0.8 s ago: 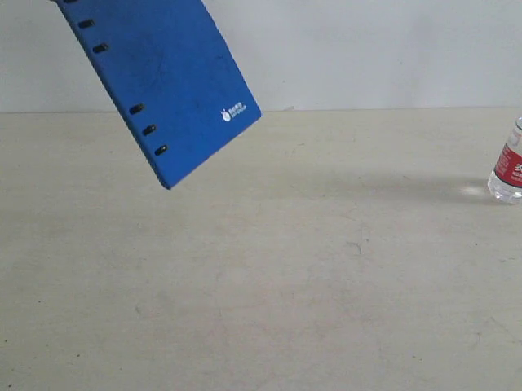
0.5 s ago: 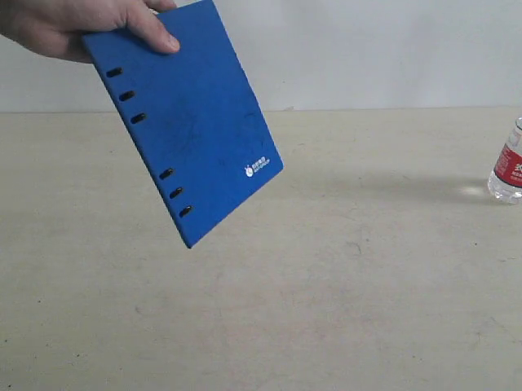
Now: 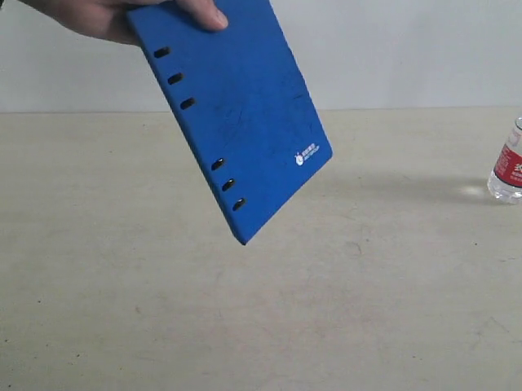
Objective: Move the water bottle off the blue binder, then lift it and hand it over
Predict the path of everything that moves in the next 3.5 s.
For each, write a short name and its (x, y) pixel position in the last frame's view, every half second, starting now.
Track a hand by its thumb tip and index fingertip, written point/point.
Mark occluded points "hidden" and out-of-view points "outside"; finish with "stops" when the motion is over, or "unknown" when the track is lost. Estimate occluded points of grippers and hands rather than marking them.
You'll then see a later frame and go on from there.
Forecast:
blue binder: (238, 99) (262, 59) (274, 67) (274, 81) (265, 90) (253, 95) (251, 91) (249, 89)
human hand: (223, 24)/(217, 0) outside outside outside outside (231, 2)/(220, 0) (228, 1)/(218, 0) (225, 1)/(215, 0)

